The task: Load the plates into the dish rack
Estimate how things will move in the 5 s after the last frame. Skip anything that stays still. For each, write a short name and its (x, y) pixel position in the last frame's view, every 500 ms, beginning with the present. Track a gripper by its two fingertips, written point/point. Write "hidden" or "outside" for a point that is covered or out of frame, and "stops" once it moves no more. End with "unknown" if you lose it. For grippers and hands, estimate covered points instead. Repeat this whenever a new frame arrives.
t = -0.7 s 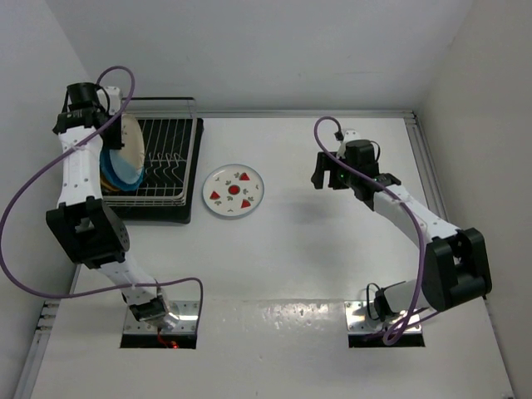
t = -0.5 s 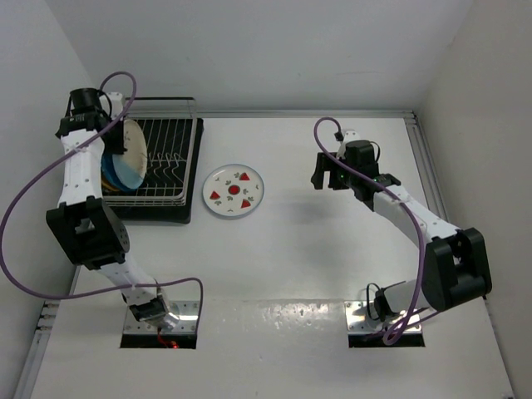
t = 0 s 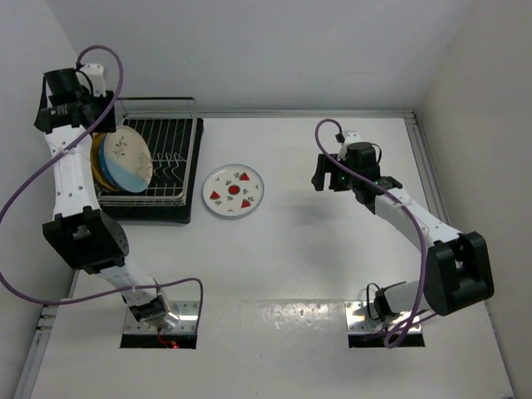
white watermelon-pattern plate: (234, 190) (234, 190) (232, 187) (233, 186) (245, 199) (260, 223) (265, 231) (271, 235) (253, 183) (196, 120) (147, 120)
robot's left gripper: (96, 122)/(114, 123) (220, 151)/(233, 160) (218, 157)/(237, 166) (211, 163)/(229, 170) (223, 193)/(230, 197) (236, 222)/(238, 222) (240, 217)/(240, 217) (248, 221)/(249, 221) (240, 190)/(240, 190) (184, 98)/(184, 98) (112, 99)/(113, 99)
robot's right gripper: (314, 179)/(337, 178) (315, 189)/(339, 187) (320, 208)/(343, 205) (317, 208)/(339, 205) (322, 206)/(345, 204) (317, 222)/(338, 224) (319, 223)/(340, 225) (322, 224)/(344, 225) (327, 221)/(350, 222) (327, 219)/(350, 220) (323, 210)/(346, 210)

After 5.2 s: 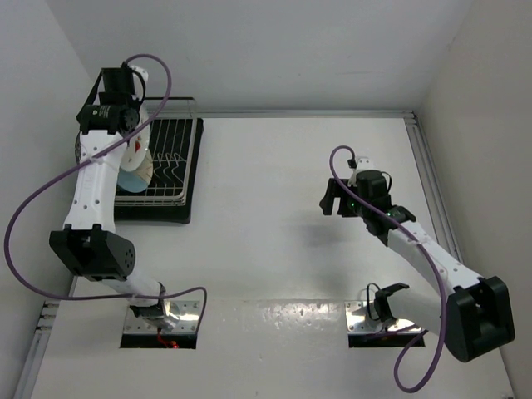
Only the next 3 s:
white watermelon-pattern plate: (134, 138) (131, 142) (135, 153) (139, 159) stops
robot's left gripper: (111, 124)/(112, 124) (107, 131)/(107, 131) (116, 150)/(116, 150) (107, 138)/(121, 139) (176, 162)/(187, 171) (160, 234)/(173, 255) (160, 230)/(176, 249)
robot's right gripper: (322, 202)/(345, 203) (325, 202)/(348, 203) (325, 205)/(348, 205) (325, 205)/(349, 205) (329, 210)/(356, 212) (338, 225)/(365, 230) (340, 236)/(368, 242)

